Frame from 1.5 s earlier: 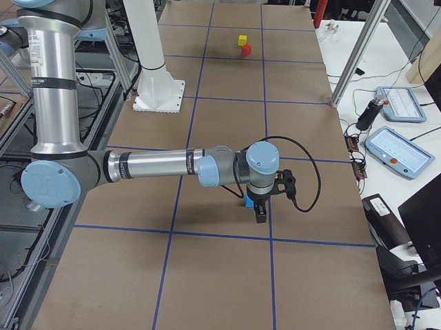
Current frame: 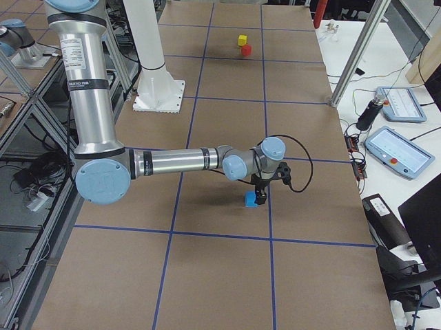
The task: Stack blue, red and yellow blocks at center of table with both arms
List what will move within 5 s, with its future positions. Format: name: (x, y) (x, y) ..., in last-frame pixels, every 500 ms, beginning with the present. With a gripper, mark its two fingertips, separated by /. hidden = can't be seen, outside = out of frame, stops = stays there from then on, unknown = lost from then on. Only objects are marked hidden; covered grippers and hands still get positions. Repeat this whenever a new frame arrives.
blue block: (251, 199) (252, 197) (253, 195) (258, 179) (268, 133) (264, 109) (254, 94) (250, 93) (249, 95) stops
robot's left gripper: outside outside outside outside outside outside outside outside outside outside outside/(261, 2)
robot's right gripper: (253, 183)/(257, 202) (250, 188)/(255, 206) (250, 192)/(253, 205) (258, 179)/(261, 189) (272, 131)/(275, 140) (260, 93)/(261, 100) (251, 87)/(252, 93) (249, 90)/(249, 96) (248, 92)/(248, 98) (248, 87)/(249, 97) (259, 81)/(260, 92)

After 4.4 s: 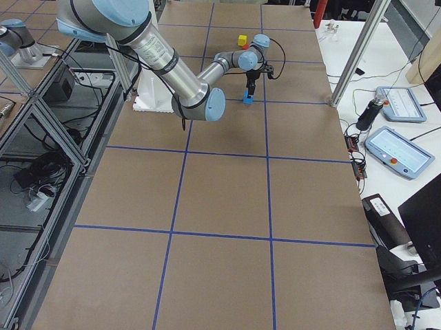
red block: (246, 50) hidden hidden (246, 50) (246, 50) (246, 50) (246, 50) (246, 50) (245, 50) (249, 52) (252, 58)
robot's left gripper: outside outside (255, 15)/(258, 22) (248, 30)/(255, 37) (248, 36)/(256, 42) (246, 40)/(254, 46) (244, 43)/(252, 50) (244, 45)/(251, 52) (245, 48)/(249, 51) (248, 47)/(251, 52) (253, 57)/(255, 62)
robot's right gripper: (248, 88)/(249, 98) (258, 80)/(258, 91) (270, 92)/(271, 104) (276, 107)/(279, 120) (276, 117)/(280, 131) (276, 119)/(281, 133) stops

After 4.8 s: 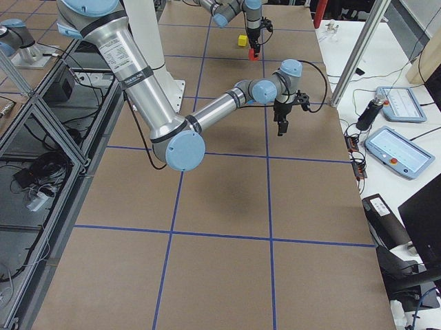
red block: (253, 54) (251, 68) (250, 80) hidden hidden hidden hidden (249, 90) stops
robot's left gripper: (253, 52)/(256, 57) (251, 66)/(251, 71) (252, 78)/(251, 84) (252, 83)/(251, 89) (252, 85)/(251, 91) (251, 87)/(250, 93) (251, 85)/(251, 94) (256, 76)/(256, 85) (261, 46)/(261, 54) (257, 25)/(255, 33) (252, 21)/(249, 29)
robot's right gripper: (276, 122)/(280, 135) (275, 123)/(279, 136) (275, 123)/(279, 137) (275, 124)/(278, 138) (274, 125)/(278, 139) (274, 125)/(278, 139) (275, 125)/(278, 139) (281, 134)/(285, 150) (280, 162)/(287, 180) (270, 181)/(275, 201) (267, 183)/(272, 204)

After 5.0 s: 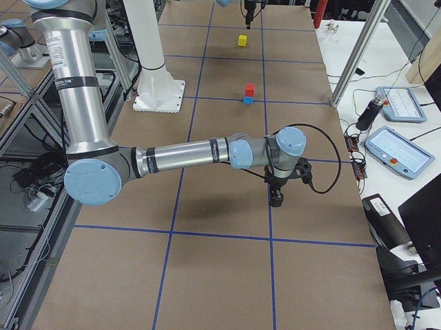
yellow block: (243, 41) (243, 41) (243, 41) (243, 41) (243, 41) (243, 41) (243, 41) (244, 44) (245, 48) (246, 56) (248, 71)
robot's left gripper: (252, 21)/(249, 29) (253, 27)/(251, 34) (251, 31)/(249, 38) (248, 34)/(246, 41) (246, 35)/(244, 42) (245, 36)/(242, 43) (244, 37)/(242, 43) (242, 39)/(241, 43) (249, 40)/(248, 45) (246, 56)/(246, 62) (247, 74)/(248, 80)

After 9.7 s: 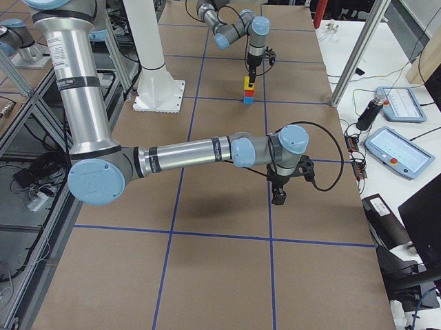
robot's left gripper: (250, 78)/(250, 87) (252, 75)/(252, 85) (253, 58)/(253, 67) (252, 33)/(250, 41) (259, 6)/(255, 14) outside outside outside stops
robot's right gripper: (269, 181)/(274, 202) (269, 181)/(274, 202) (269, 181)/(274, 202) (269, 187)/(273, 210) (268, 193)/(273, 215) (264, 195)/(268, 217) (262, 196)/(265, 220) (256, 205)/(256, 230) (253, 209)/(251, 235) stops

